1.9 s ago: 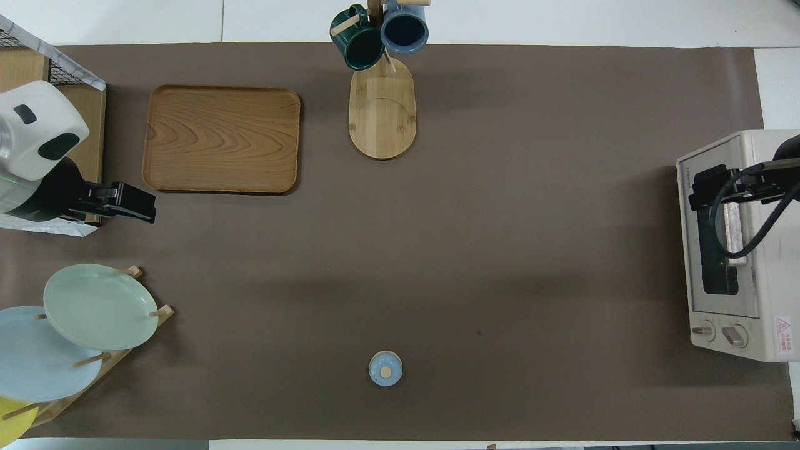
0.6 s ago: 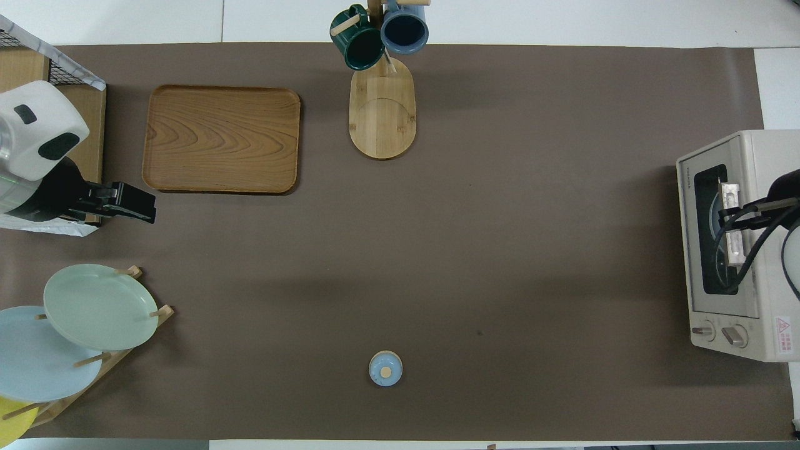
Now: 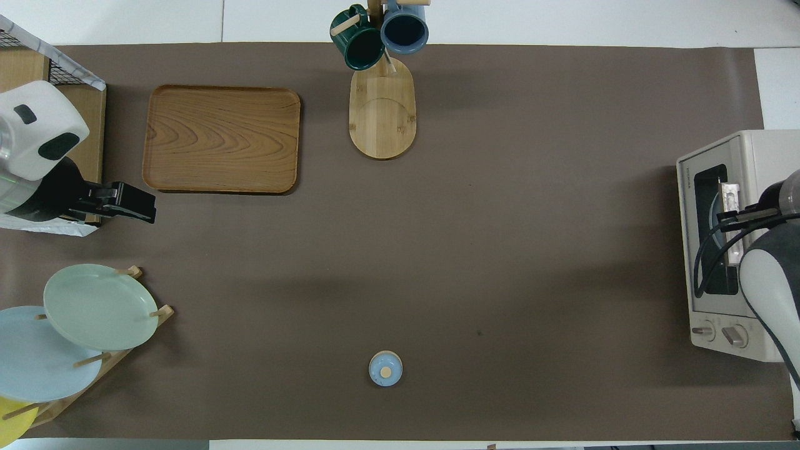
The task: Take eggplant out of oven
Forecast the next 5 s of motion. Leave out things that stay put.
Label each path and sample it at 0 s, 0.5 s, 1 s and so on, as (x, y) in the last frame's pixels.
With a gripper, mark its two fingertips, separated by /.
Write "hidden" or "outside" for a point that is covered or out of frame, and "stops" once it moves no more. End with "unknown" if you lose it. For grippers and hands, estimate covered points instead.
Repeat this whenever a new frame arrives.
toaster oven door: (718, 228) (717, 228) (710, 228) (696, 229) (673, 231) (655, 234) (649, 235) stops
light blue plate: hidden hidden hidden hidden hidden hidden (725, 219) hidden hidden (704, 220) hidden
robot's right gripper: (737, 222)/(737, 222) (744, 228)/(744, 228) (740, 220)/(739, 220) (698, 216)/(697, 216) (637, 216)/(636, 216) (604, 221)/(604, 221) (597, 225)/(597, 225) (604, 212)/(585, 214) (671, 226)/(638, 230) (668, 235)/(653, 237) (619, 227)/(618, 228)

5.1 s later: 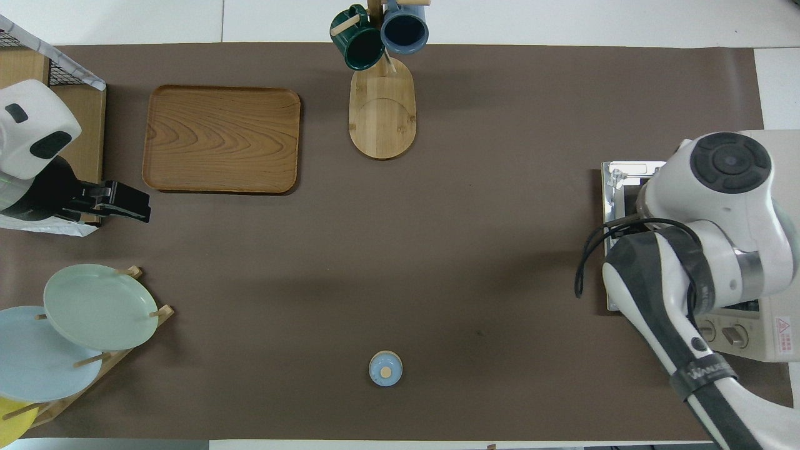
toaster oven door: (648, 236) (648, 236) (648, 236) (648, 236) (648, 236) (648, 236) (648, 236) (650, 236) (667, 233) (713, 228) (718, 228)
dark purple eggplant: hidden hidden (426, 256) (403, 257) (399, 257) (398, 257) (398, 257) (398, 257) (398, 257) (391, 249) (345, 207)
robot's left gripper: (141, 213)/(76, 212) (141, 213)/(76, 212) (138, 212)/(72, 212) (138, 212)/(72, 212) (167, 201)/(102, 203) (316, 216)/(261, 226) (406, 227)/(360, 239) (424, 237)/(381, 248) (424, 241)/(387, 251) (409, 241)/(392, 246) (354, 184)/(337, 191)
robot's right gripper: (590, 226)/(588, 226) (434, 240)/(432, 240) (366, 263)/(365, 263) (378, 235)/(351, 236) (458, 213)/(457, 213) (555, 215)/(554, 215) (593, 221)/(593, 221) (602, 221)/(601, 221) (651, 213)/(650, 213) (730, 222)/(729, 222) (732, 208)/(727, 209)

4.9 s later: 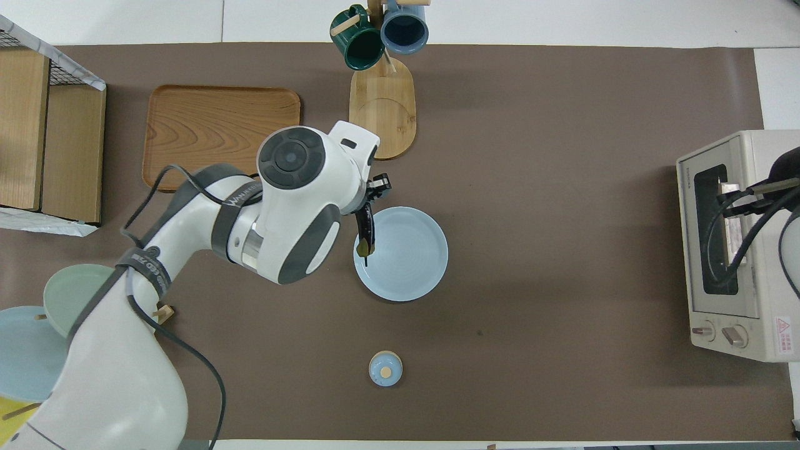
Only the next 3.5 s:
dark purple eggplant: (362, 216) (286, 174) (212, 142) stops
robot's left gripper: (374, 202)/(357, 208) (250, 148)/(232, 153) (214, 132)/(198, 134) (224, 128)/(197, 132) (209, 114)/(162, 121) (159, 131)/(99, 141) (138, 186)/(71, 195) (141, 193)/(75, 202)
robot's right gripper: (734, 210)/(731, 211) (730, 205)/(696, 212) (742, 193)/(678, 204) (752, 203)/(685, 211) (764, 207)/(697, 213) stops

